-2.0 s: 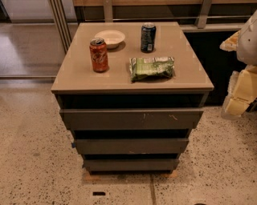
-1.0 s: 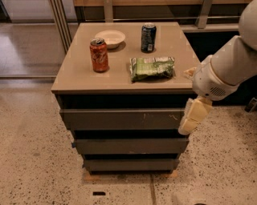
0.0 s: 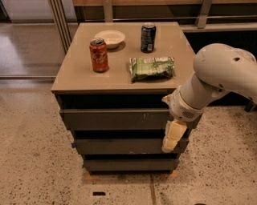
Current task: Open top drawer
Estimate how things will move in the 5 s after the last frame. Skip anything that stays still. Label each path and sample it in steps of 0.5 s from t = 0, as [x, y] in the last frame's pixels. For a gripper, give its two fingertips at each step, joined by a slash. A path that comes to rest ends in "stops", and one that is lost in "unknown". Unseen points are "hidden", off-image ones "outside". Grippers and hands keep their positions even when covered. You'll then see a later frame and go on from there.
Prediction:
robot gripper: [162, 100]/[165, 150] [158, 102]/[162, 153] [154, 102]/[158, 151] [149, 101]/[154, 148] [146, 99]/[151, 144] [145, 98]/[149, 140] [145, 98]/[149, 139] [145, 101]/[150, 142] [145, 103]/[151, 145] [145, 107]/[152, 150] [144, 112]/[155, 156]

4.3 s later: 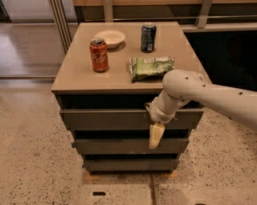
gray top drawer: [132, 114] [132, 117] [132, 119] stops
robot gripper: [145, 105]/[152, 147] [144, 110]/[154, 154] [145, 117]/[158, 164] [146, 121]/[161, 171] [144, 117]/[159, 169] [143, 112]/[158, 165] [142, 109]/[156, 161] [140, 108]/[154, 158] [137, 109]/[151, 155] stops

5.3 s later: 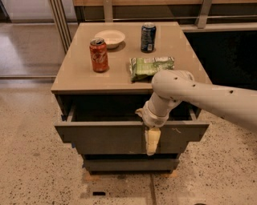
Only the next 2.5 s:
gray top drawer: [132, 121] [132, 121] [132, 122] [132, 124] [132, 126] [132, 130]
robot gripper: [135, 112]/[150, 154] [136, 118]/[152, 159] [138, 121]/[155, 163] [140, 124]/[158, 169] [141, 127]/[161, 175] [143, 131]/[164, 179]

